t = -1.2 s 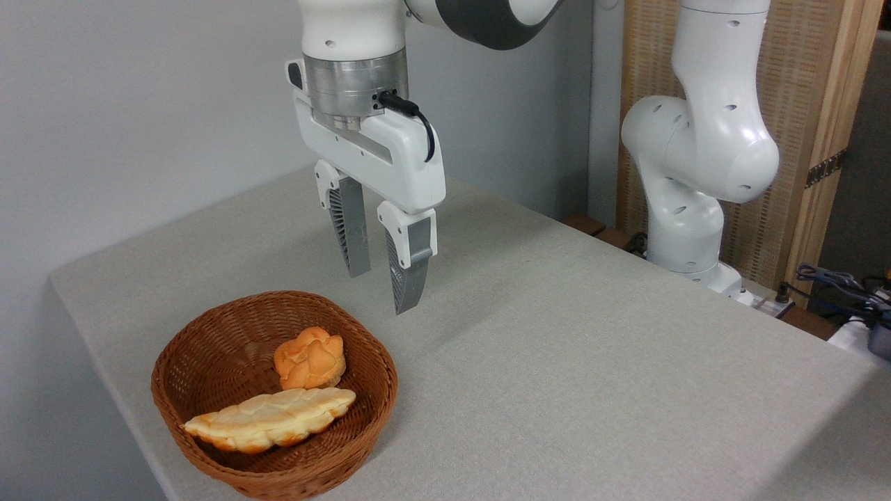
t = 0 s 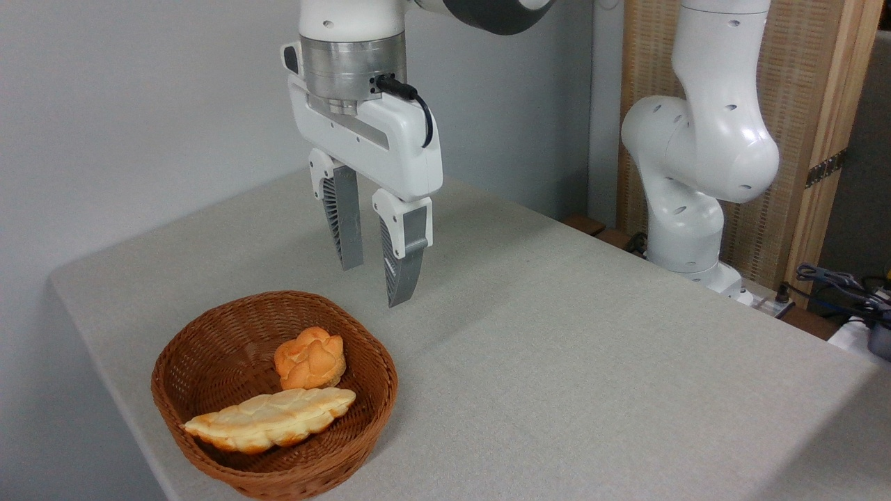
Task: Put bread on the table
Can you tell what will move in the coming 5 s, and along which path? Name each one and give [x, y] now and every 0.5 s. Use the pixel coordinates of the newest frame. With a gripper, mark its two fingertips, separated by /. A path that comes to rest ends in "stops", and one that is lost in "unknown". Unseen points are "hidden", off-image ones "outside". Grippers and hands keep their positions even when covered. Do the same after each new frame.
long pale braided bread: [269, 419] [269, 419] [269, 419] [269, 419] [269, 419] [269, 421] [269, 421] [262, 403] [309, 338] [393, 297] [447, 295]
robot gripper: [352, 267]/[400, 303] [344, 271]/[389, 309] [310, 306]/[348, 346] [280, 357]/[311, 398] [266, 399]/[293, 441] [269, 409]/[295, 452] [269, 411]/[290, 446] [263, 395]/[278, 421] [310, 330]/[329, 354] [389, 289]/[413, 310] [439, 289]/[465, 308]

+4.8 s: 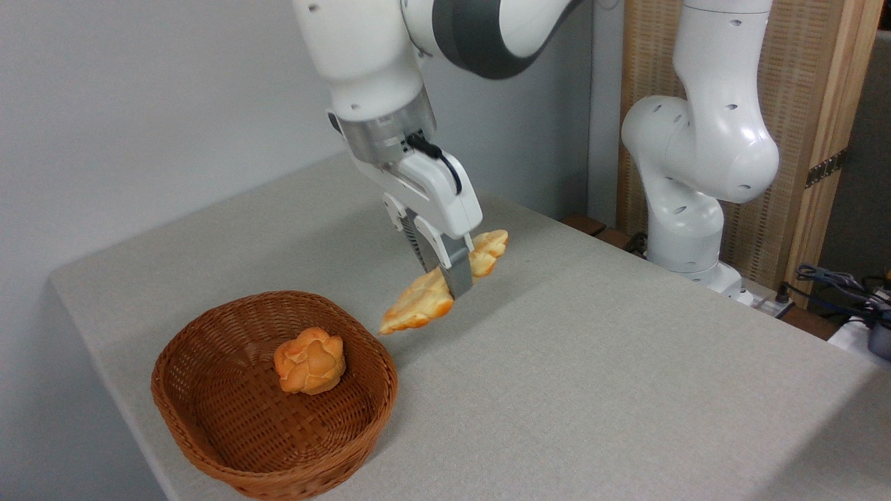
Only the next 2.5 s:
long pale braided bread: [444, 284] [452, 312] [450, 312] [455, 321] [460, 330] [464, 335]
robot gripper: [436, 277]/[461, 295] [444, 308]/[472, 327] [443, 306]/[471, 327] [408, 290]/[441, 316] [374, 274]/[412, 306] [354, 264]/[394, 299]

